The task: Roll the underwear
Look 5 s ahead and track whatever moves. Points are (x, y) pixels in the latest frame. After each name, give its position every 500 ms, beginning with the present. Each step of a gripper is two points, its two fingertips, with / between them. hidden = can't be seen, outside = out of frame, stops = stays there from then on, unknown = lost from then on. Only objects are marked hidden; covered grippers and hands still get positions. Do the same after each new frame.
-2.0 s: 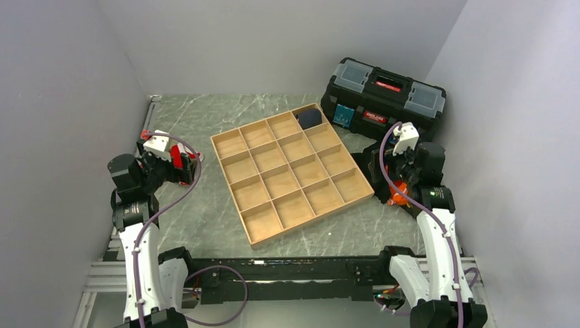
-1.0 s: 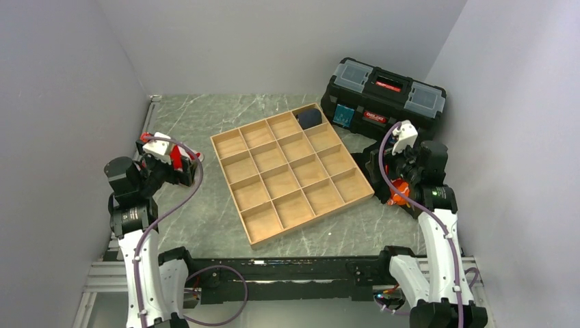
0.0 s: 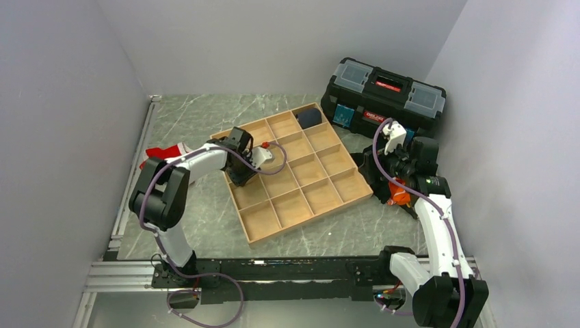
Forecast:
wooden compartment tray: (288, 169) (266, 158) (258, 154) (246, 155) (239, 155) (239, 155) (239, 156) (237, 156) (233, 150) (228, 141) (224, 139)
dark navy fabric roll: (309, 118) (280, 106) (264, 101) (246, 100) (236, 100) (235, 100) (229, 103) (226, 104) (215, 101) (199, 98) (193, 96)
red underwear with white trim: (170, 164) (169, 169) (166, 175) (157, 183) (152, 186) (151, 187) (149, 186) (149, 186) (146, 189) (141, 195) (140, 197)
robot's left gripper: (240, 180)/(243, 184) (215, 171)/(216, 173) (214, 175)/(215, 176) (205, 180)/(207, 181) (201, 180)/(202, 181) (201, 180)/(203, 180) (206, 188)/(207, 188) (210, 189)/(212, 190) (214, 185)/(217, 186) (219, 177)/(222, 177) (217, 174)/(220, 173)
robot's right gripper: (360, 168)/(382, 157) (359, 169)/(381, 158) (359, 169)/(381, 159) (358, 170)/(380, 159) (357, 171)/(379, 160) (356, 173)/(378, 162) (326, 183)/(341, 168) (297, 172)/(309, 158) (289, 152)/(300, 139) (285, 137)/(298, 124) (284, 143)/(298, 129)

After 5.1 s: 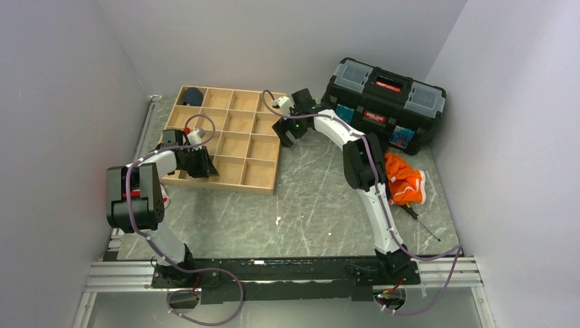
wooden compartment tray: (223, 139) (215, 140) (202, 140) stops
dark navy fabric roll: (192, 96) (183, 98) (169, 101) stops
red underwear with white trim: (140, 197) (138, 198) (136, 202) (136, 202) (136, 202) (136, 202) (139, 205) (152, 207) (220, 200) (269, 195) (295, 191)
robot's left gripper: (214, 174)/(218, 173) (208, 176)/(211, 176) (201, 175)/(203, 175) (189, 167)/(209, 166) (157, 177)/(182, 186) (145, 202)/(170, 213) (137, 211)/(158, 219) (175, 206)/(175, 206) (251, 178)/(251, 178) (289, 162)/(289, 162) (290, 167)/(290, 167)
robot's right gripper: (282, 145)/(296, 131) (271, 141)/(285, 127) (266, 151)/(278, 136) (284, 149)/(296, 130) (312, 167)/(325, 146) (359, 170)/(380, 156) (365, 177)/(386, 165) (370, 179)/(391, 168) (371, 178)/(393, 168) (365, 182)/(386, 173) (383, 179)/(388, 177)

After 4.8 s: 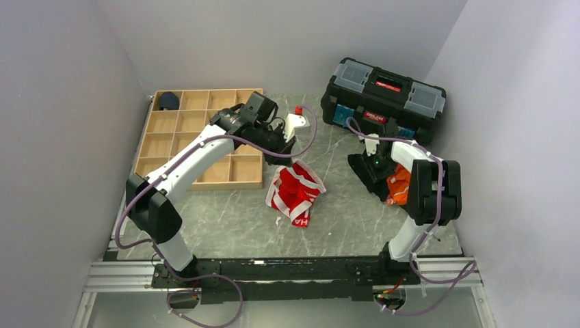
red underwear with white trim: (295, 191) (295, 191) (295, 187) (307, 136) (305, 157) (304, 172) stops
black garment: (374, 173) (398, 167) (401, 170) stops
orange garment with white trim: (405, 183) (425, 188) (433, 188) stops
robot's left gripper: (292, 165)/(292, 165) (291, 163)/(291, 163) (298, 147)/(298, 147) (310, 110)/(310, 110) (290, 191)/(296, 205) (266, 167)/(276, 185) (248, 154)/(262, 168) (230, 146)/(246, 157) (233, 144)/(249, 157) (277, 141)/(287, 147) (305, 163)/(311, 167)
robot's right gripper: (373, 182)/(381, 179) (410, 178)/(412, 177) (404, 182)/(428, 177) (369, 165)/(391, 154) (364, 162)/(384, 152) (333, 164)/(348, 152) (311, 160)/(324, 149) (301, 185)/(309, 174) (310, 183)/(310, 183) (324, 166)/(324, 165) (329, 174)/(329, 174)

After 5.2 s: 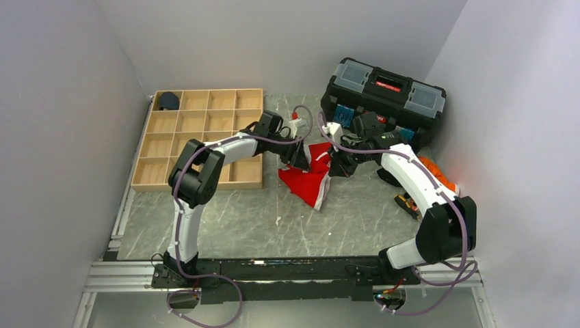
red underwear with white trim: (308, 174) (316, 174) (308, 157) (316, 184) (315, 178) (313, 167) (313, 167) (313, 167) (312, 164) (299, 154) (304, 166)
robot's left gripper: (306, 167)/(311, 170) (308, 152)/(308, 152) (299, 116)/(299, 116) (298, 155)/(298, 155) (287, 137)/(303, 145) (254, 129)/(271, 136) (220, 142)/(237, 147) (207, 143)/(224, 148) (207, 144)/(224, 149) (209, 142)/(225, 147) (231, 144)/(245, 152)
robot's right gripper: (329, 174)/(330, 173) (335, 154)/(335, 154) (341, 133)/(341, 132) (344, 158)/(345, 158) (339, 158)/(351, 146) (313, 170)/(325, 152) (283, 160)/(294, 144) (278, 161)/(287, 148) (283, 151)/(283, 151) (293, 123)/(294, 122) (327, 216)/(334, 192)

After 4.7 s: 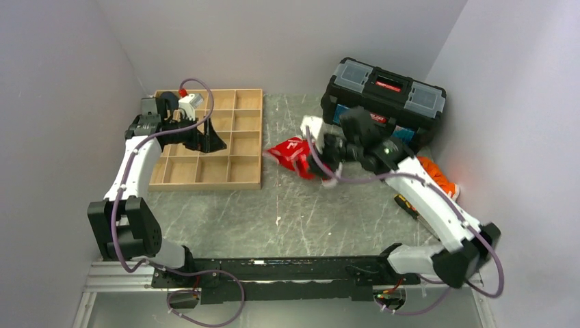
red underwear with white trim: (300, 158) (306, 171) (310, 179) (310, 179) (309, 179) (308, 177) (307, 176) (306, 175) (305, 175) stops
robot's left gripper: (211, 141)/(226, 146) (242, 146)/(255, 155) (279, 169)/(286, 178) (314, 202)/(315, 223) (320, 212)/(319, 225) (310, 207)/(310, 207) (306, 183)/(306, 183) (304, 183)/(304, 183) (304, 182)/(304, 182) (298, 183)/(298, 183) (293, 172)/(293, 172)
robot's right gripper: (306, 169)/(312, 152) (326, 202)/(337, 180) (337, 184)/(351, 173) (347, 193)/(358, 186) (353, 195)/(363, 189) (351, 198)/(360, 190) (340, 203)/(347, 189) (329, 209)/(334, 194) (332, 206)/(334, 199) (337, 181)/(337, 180) (344, 184)/(344, 182)

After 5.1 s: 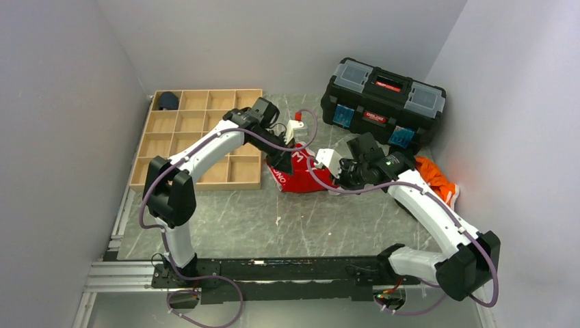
red underwear with white trim: (303, 173) (308, 173) (307, 167) (306, 172) (307, 186) (308, 194) (308, 194) (308, 194) (308, 195) (308, 195) (308, 190)
robot's left gripper: (293, 174)/(293, 174) (299, 181)/(299, 181) (298, 120)/(298, 120) (296, 150)/(296, 150) (278, 215)/(279, 223) (286, 191)/(289, 200) (292, 209)/(294, 217) (290, 212)/(291, 221) (288, 210)/(291, 226) (279, 192)/(286, 210) (287, 195)/(291, 213)
robot's right gripper: (343, 187)/(344, 185) (349, 189)/(349, 189) (350, 126)/(350, 126) (342, 155)/(342, 155) (348, 206)/(354, 185) (341, 172)/(352, 161) (325, 170)/(336, 161) (329, 168)/(340, 158) (330, 168)/(343, 158) (312, 150)/(323, 141) (309, 146)/(320, 137)

